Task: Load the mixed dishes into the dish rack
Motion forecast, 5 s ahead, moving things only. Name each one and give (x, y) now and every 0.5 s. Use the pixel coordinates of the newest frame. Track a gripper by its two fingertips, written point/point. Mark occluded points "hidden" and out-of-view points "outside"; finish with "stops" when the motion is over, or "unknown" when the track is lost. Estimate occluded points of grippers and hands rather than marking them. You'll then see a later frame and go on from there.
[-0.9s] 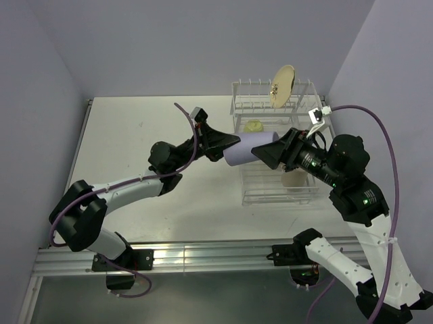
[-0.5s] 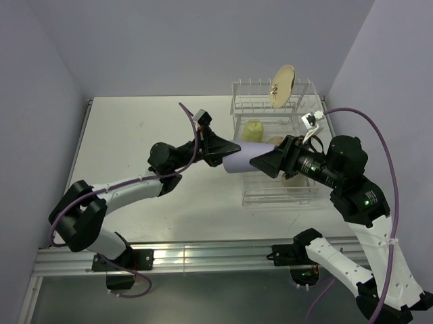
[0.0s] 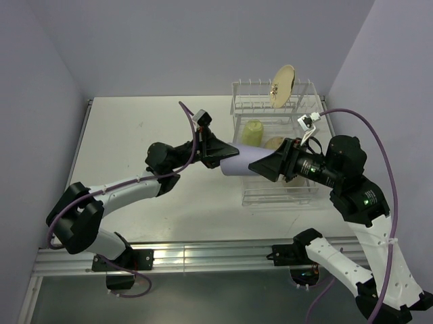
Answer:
lavender plastic cup: (246, 160) (242, 162) (252, 158) (264, 154) (268, 162) (269, 169) (266, 172) stops
robot's left gripper: (240, 153)/(240, 152) (244, 170)/(234, 153) (226, 166)/(217, 148) (205, 177)/(206, 158) (195, 182)/(196, 164) (194, 185)/(197, 167) stops
robot's right gripper: (248, 164)/(259, 162) (245, 163)/(255, 160) (247, 165)/(257, 162) (266, 151)/(285, 152) (270, 160)/(289, 161) (264, 166)/(283, 166) (260, 167)/(279, 168) (257, 170)/(275, 170) (257, 172)/(275, 173) (254, 167)/(278, 168) (266, 150)/(293, 153)

